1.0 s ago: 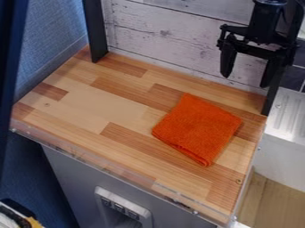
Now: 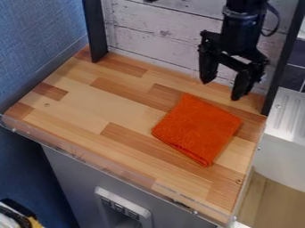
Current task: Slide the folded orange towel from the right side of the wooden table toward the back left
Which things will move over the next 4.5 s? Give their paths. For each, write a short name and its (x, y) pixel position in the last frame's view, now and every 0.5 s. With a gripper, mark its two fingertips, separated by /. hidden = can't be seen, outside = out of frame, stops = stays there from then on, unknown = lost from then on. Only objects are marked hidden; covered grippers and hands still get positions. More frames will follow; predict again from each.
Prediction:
folded orange towel: (197, 129) (197, 129) (197, 129) (197, 129) (197, 129) (197, 129) (172, 115) (147, 104) (134, 98) (132, 94)
black robot gripper: (205, 84)/(234, 100) (201, 93)/(221, 104) (197, 103)/(207, 108) (196, 113)/(202, 116) (196, 124)/(202, 127) (195, 135)/(201, 137) (173, 122)/(178, 124) (149, 110)/(154, 111) (136, 102)/(143, 104) (133, 97)/(144, 99)

